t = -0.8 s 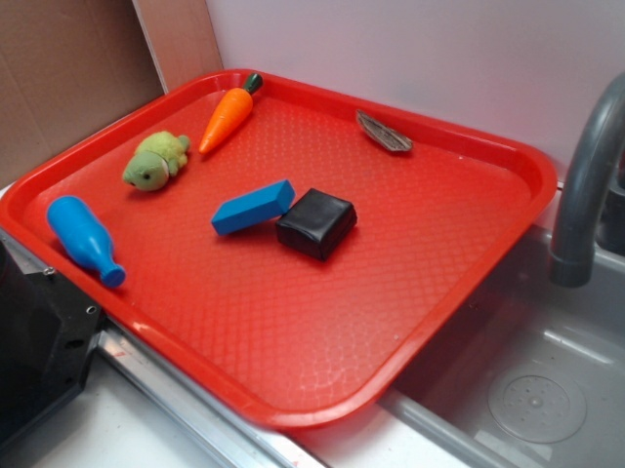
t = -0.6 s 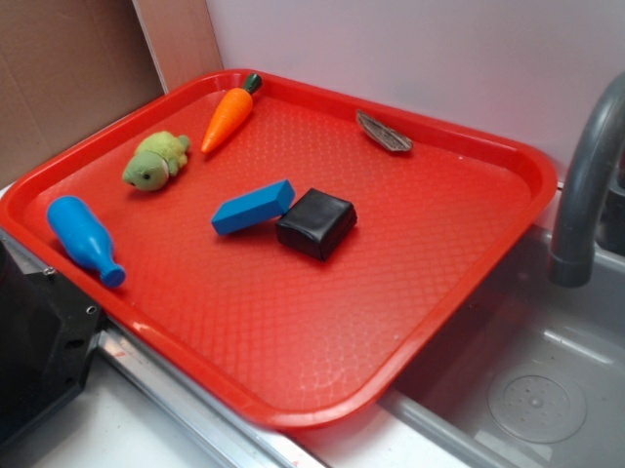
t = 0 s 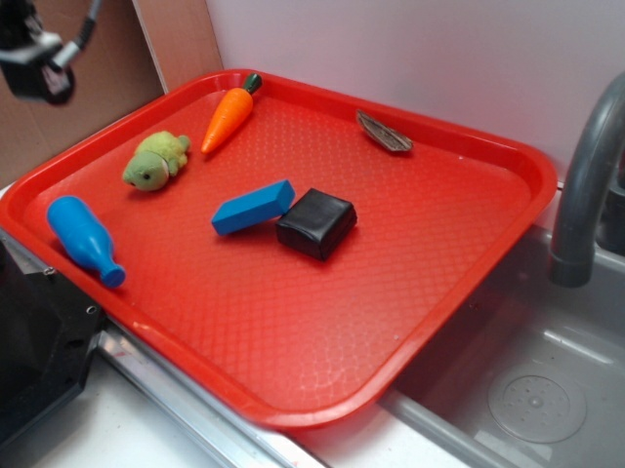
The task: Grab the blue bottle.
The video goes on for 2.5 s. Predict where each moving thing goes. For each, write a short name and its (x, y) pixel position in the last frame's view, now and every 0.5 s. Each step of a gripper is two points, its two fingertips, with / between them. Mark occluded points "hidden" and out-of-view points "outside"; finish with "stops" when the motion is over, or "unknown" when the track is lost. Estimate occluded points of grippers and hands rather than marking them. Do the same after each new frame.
blue plastic bottle: (84, 237) (90, 235) (103, 235) (114, 239) (89, 193) (91, 71)
robot's right gripper: outside/(41, 85) (37, 190)/(115, 187) (56, 227)/(134, 224) (100, 246)/(169, 243) (45, 234)/(93, 250) (58, 47)/(92, 75)

